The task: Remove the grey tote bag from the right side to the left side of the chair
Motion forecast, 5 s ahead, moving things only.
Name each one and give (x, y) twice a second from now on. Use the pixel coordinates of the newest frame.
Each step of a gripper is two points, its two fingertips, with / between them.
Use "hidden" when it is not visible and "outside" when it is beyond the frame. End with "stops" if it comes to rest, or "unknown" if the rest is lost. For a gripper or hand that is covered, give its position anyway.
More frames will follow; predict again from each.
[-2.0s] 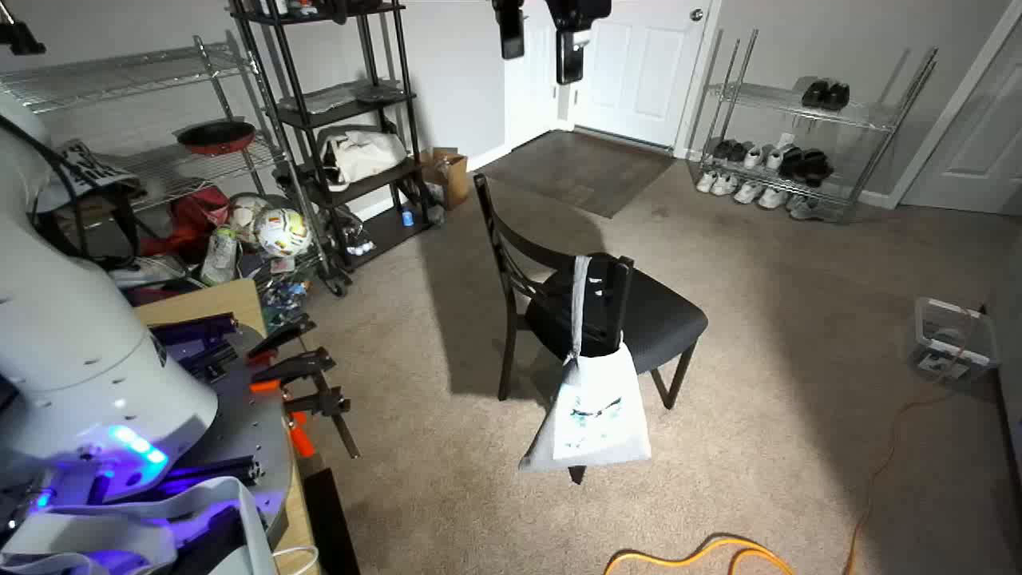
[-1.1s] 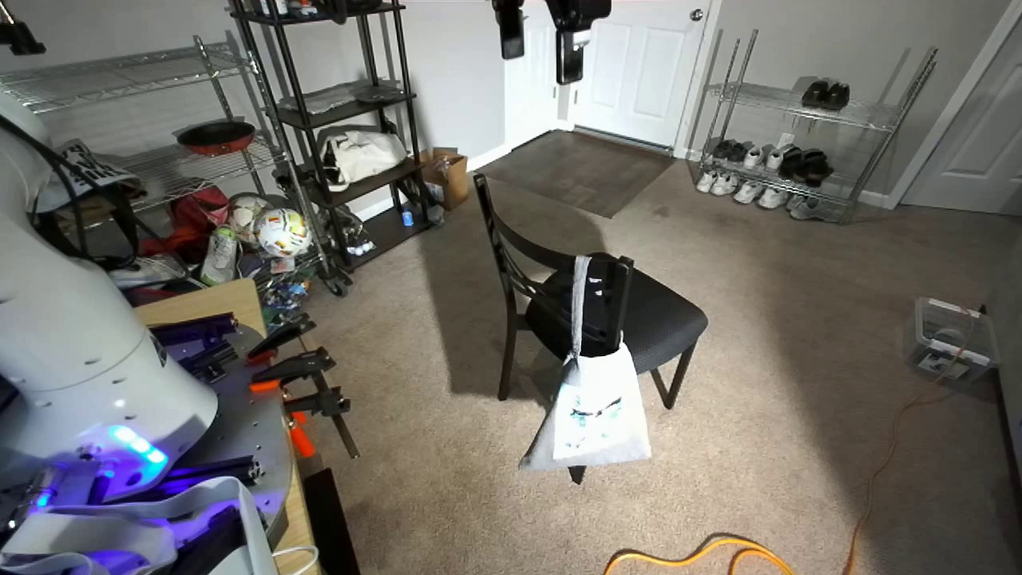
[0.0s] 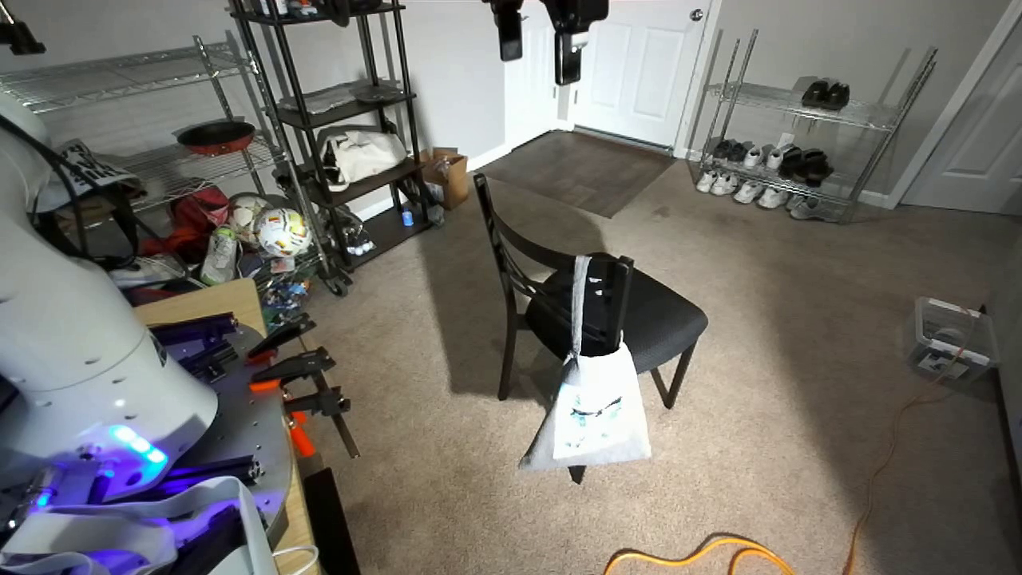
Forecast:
gripper: (565, 83)/(515, 63) (546, 116)/(493, 101) (540, 152)/(484, 144) (569, 154)/(509, 163) (572, 148)/(518, 165) (572, 148)/(518, 165) (571, 148)/(518, 166) (574, 167)/(524, 193) (572, 188)/(534, 225) (539, 220)/(513, 259) (537, 226)/(511, 264)

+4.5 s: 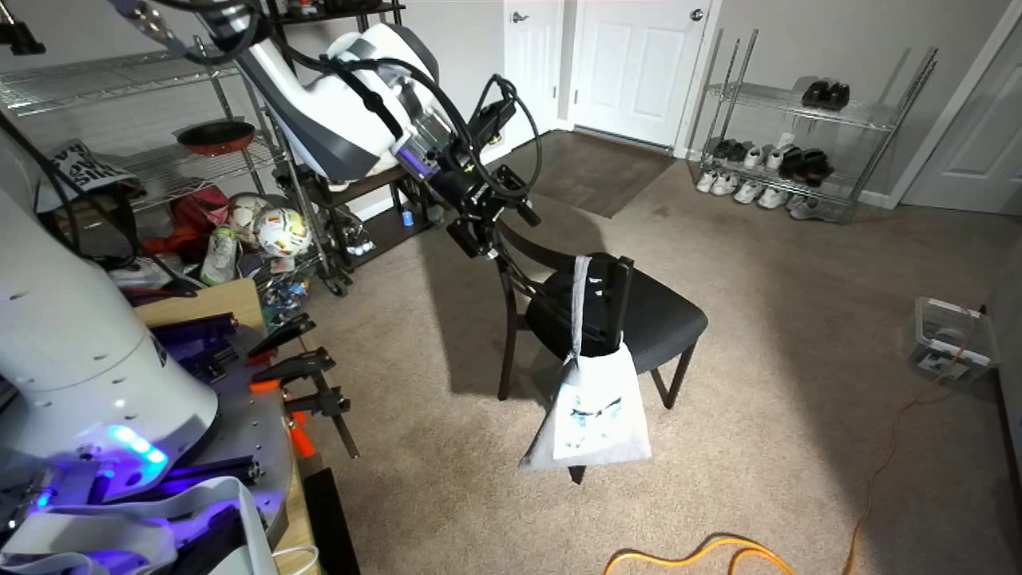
gripper: (537, 224)/(511, 262) (537, 226)/(511, 264) (538, 231)/(513, 268) (522, 279)/(503, 308) (522, 307)/(509, 332) (523, 300)/(519, 321) (525, 284)/(522, 302) (525, 284)/(522, 302) (525, 289)/(524, 307) (542, 291)/(546, 307) (560, 287)/(567, 302)

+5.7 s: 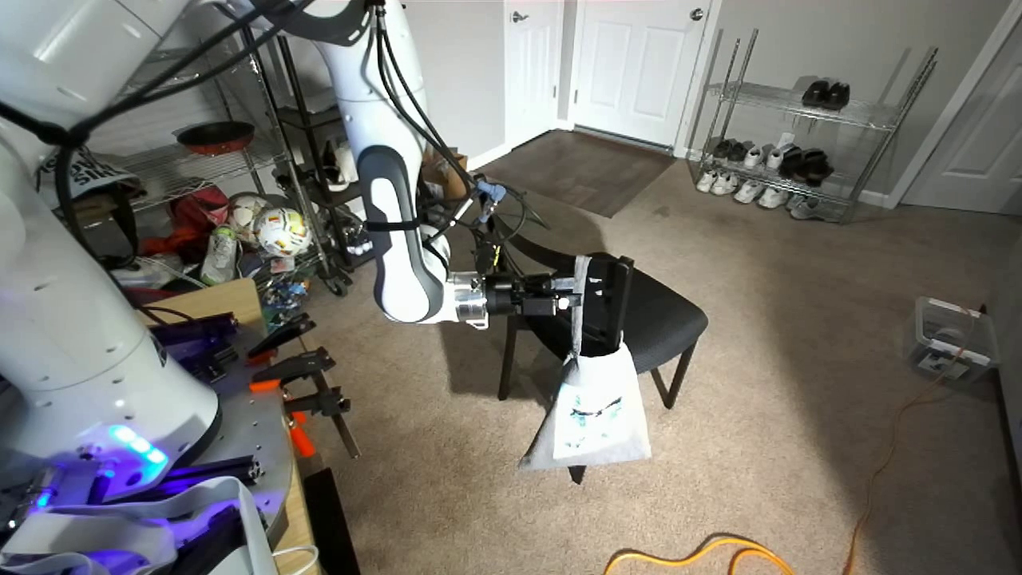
grey tote bag: (592, 402) (592, 402) (592, 402) (594, 404) (589, 409) (585, 403) (582, 392) (582, 389) (579, 409) (554, 405) (526, 379)
gripper: (574, 282)/(582, 298) (566, 280)/(574, 296) (568, 279)/(577, 296) (592, 286)/(601, 306) (617, 292)/(624, 315) (622, 267)/(628, 289) (607, 233)/(607, 249) (626, 220)/(623, 237) (630, 210)/(624, 228) (590, 216)/(586, 229) (549, 215)/(548, 224)

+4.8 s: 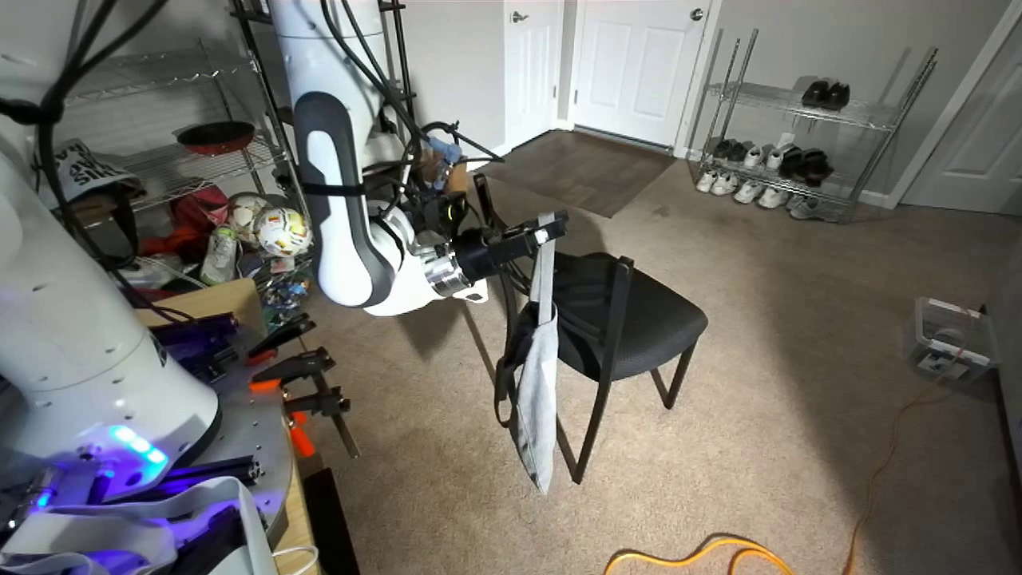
grey tote bag: (533, 379) (509, 385) (486, 383) (482, 362) (485, 351) (483, 318) (479, 309) (481, 305) (486, 296) (485, 291) (483, 286)
gripper: (568, 214)/(565, 225) (521, 219)/(521, 224) (496, 222)/(498, 223) (489, 213)/(493, 213) (490, 198)/(497, 199) (487, 177)/(495, 178) (475, 161)/(483, 160) (486, 145)/(493, 145) (491, 134)/(500, 135) (494, 126)/(502, 127) (504, 118)/(511, 120)

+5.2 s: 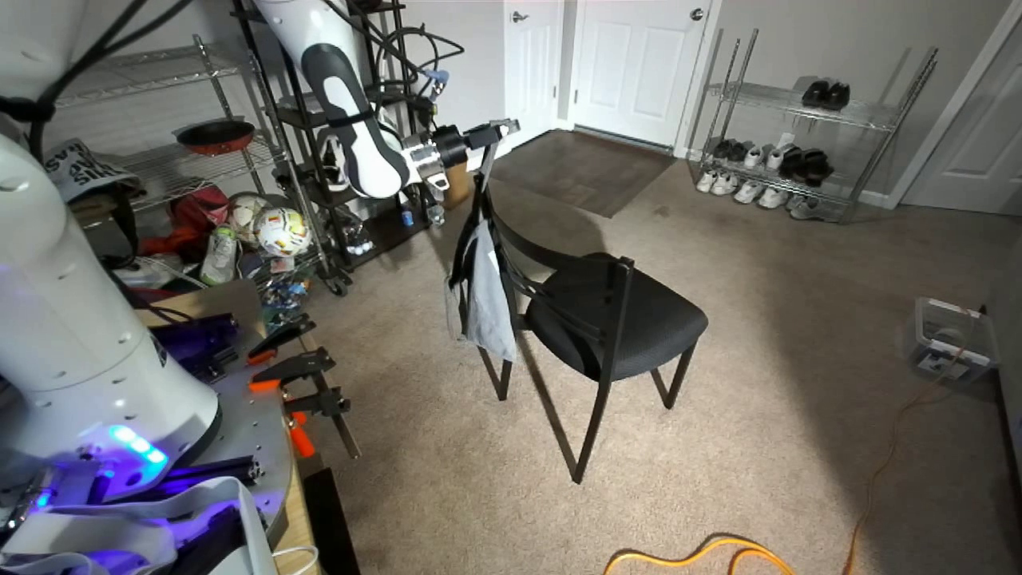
grey tote bag: (482, 284) (483, 285) (485, 287) (487, 292) (486, 293) (487, 293) (485, 291) (484, 290) (488, 300) (493, 315) (485, 321)
gripper: (510, 120)/(518, 123) (531, 146)/(543, 155) (532, 161)/(544, 171) (528, 180)/(543, 195) (518, 191)/(536, 213) (494, 170)/(512, 196) (484, 154)/(499, 183) (486, 133)/(495, 170) stops

